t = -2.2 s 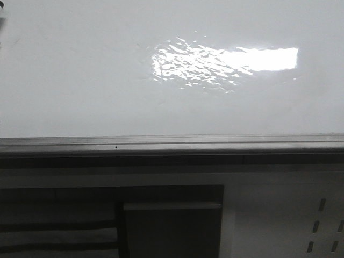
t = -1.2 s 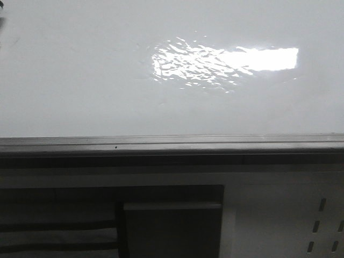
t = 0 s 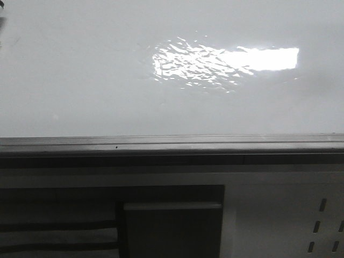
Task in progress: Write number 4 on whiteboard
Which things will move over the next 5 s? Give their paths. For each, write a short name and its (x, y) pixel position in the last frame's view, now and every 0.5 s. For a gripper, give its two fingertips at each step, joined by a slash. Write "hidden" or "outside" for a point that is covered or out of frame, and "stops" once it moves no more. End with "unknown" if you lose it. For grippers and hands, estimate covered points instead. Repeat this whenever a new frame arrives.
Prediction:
taped whiteboard marker: (1, 16) (1, 16) (1, 16) (1, 16) (1, 16) (3, 15) (6, 13) (85, 4) (159, 3) (160, 4) (179, 4)
left gripper: outside outside outside outside outside outside (2, 35)/(0, 21) (73, 30)/(63, 8) (144, 31)/(134, 8) stops

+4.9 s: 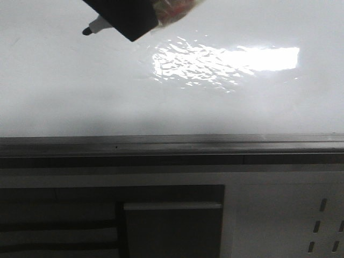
taped whiteboard marker: (160, 5) (266, 2) (295, 22) (228, 1) (221, 29) (232, 32) (240, 32) (235, 25) (231, 18) (229, 14) (230, 11)
left gripper: (145, 32)/(135, 10) outside outside outside outside outside outside outside outside (199, 56)/(183, 30) (200, 55)/(185, 28)
right gripper: outside outside (320, 9)/(339, 15) outside (224, 19)/(241, 26) (236, 21)/(253, 29) (246, 21)/(263, 29) (252, 13)/(268, 19) (257, 5)/(273, 8) (261, 0)/(275, 2) (266, 0)/(280, 2)

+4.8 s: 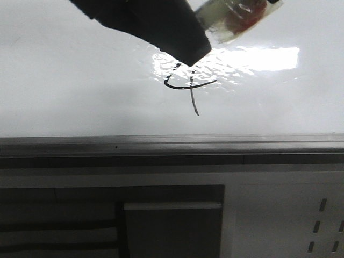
taped whiteboard marker: (229, 12) (231, 9) (135, 4) (39, 1) hidden (1, 35) stops
left gripper: (200, 56)/(184, 29) (200, 53)/(185, 26) (113, 41)/(100, 15) (25, 30)/(15, 5) outside outside outside outside outside outside outside
right gripper: (260, 0)/(274, 1) (274, 0)/(289, 4) outside outside outside outside outside outside outside outside outside

